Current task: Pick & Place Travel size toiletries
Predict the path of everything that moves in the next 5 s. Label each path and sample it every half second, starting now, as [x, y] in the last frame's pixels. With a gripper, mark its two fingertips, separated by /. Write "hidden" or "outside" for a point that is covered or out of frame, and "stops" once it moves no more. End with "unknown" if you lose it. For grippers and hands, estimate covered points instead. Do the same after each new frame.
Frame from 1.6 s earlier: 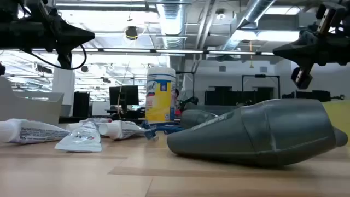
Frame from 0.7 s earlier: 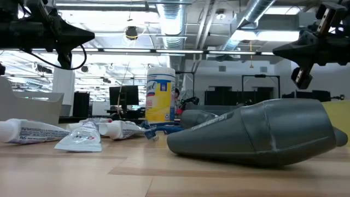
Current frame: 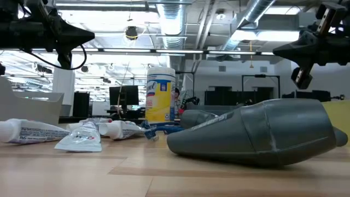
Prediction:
robot's left gripper: [95, 36]/[95, 36] [95, 36]/[95, 36] [95, 36]/[95, 36] [95, 36]/[95, 36] [96, 38]/[96, 38] [98, 43]/[98, 43] [99, 47]/[99, 47] [100, 51]/[100, 51] stops
robot's right gripper: [274, 52]/[274, 52] [273, 52]/[273, 52] [277, 16]/[275, 20] [268, 51]/[268, 65] [254, 112]/[257, 115] [239, 109]/[241, 111] [244, 104]/[245, 105] [255, 69]/[259, 76] [237, 105]/[246, 106] [239, 124]/[250, 126] [244, 129]/[251, 130]

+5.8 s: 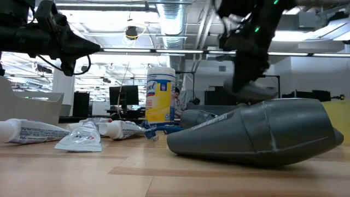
gray travel bottle: [250, 91] [295, 85] [340, 78] hidden hidden hidden hidden hidden hidden hidden hidden
gray travel bottle: [307, 131] [307, 131] [307, 131] [307, 131] [307, 131] [308, 131] [312, 131] [317, 130] [320, 130] [320, 129] [319, 121]
robot's right gripper: [234, 91]/[239, 92] [292, 57]/[298, 60] outside outside outside [308, 57]/[322, 62] [293, 99]/[309, 95] [289, 115]/[307, 110] [285, 132]/[302, 126] [300, 133]/[307, 129] [296, 133]/[301, 130]

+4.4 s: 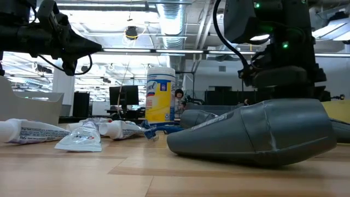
gray travel bottle: [320, 129] [320, 129] [313, 89] [342, 69] hidden hidden hidden hidden hidden hidden hidden
robot's right gripper: [297, 133]/[306, 129] [297, 133]/[302, 130] [285, 89]/[292, 90] [337, 66]/[349, 64] outside outside outside [281, 51]/[287, 57] [217, 89]/[216, 90] [197, 114]/[199, 115] [197, 138]/[200, 136]

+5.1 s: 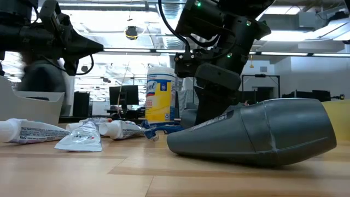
gray travel bottle: [210, 122] [265, 80] [322, 54] hidden hidden hidden hidden hidden hidden hidden hidden
robot's right gripper: [199, 138]/[201, 137] [220, 95]/[222, 95] [312, 64]/[321, 61] outside outside outside [337, 65]/outside [242, 53]/[262, 65] [242, 90]/[265, 98] [243, 109]/[269, 117] [250, 146]/[276, 146]

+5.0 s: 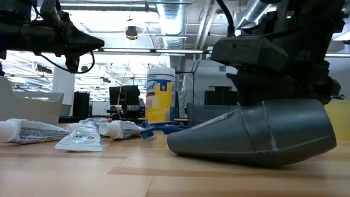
gray travel bottle: [255, 134] [255, 134] [255, 134] [255, 134] [255, 134] [255, 134] [255, 134] [255, 134] [254, 133] [254, 133] [259, 103]
robot's right gripper: [250, 146]/[276, 146] [267, 149]/[282, 147] [298, 83]/[310, 79] outside outside outside [290, 58]/[306, 67] [221, 24]/[220, 51] [232, 97]/[228, 99] [253, 165]/[240, 145] [253, 161]/[244, 151]

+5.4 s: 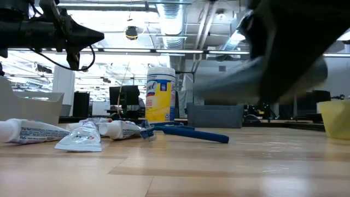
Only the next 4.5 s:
robot's right gripper: [262, 100]/[252, 97] [337, 48]/[332, 46] outside outside outside outside outside outside/[258, 13] [171, 71]/[172, 74] [154, 102]/[156, 105]

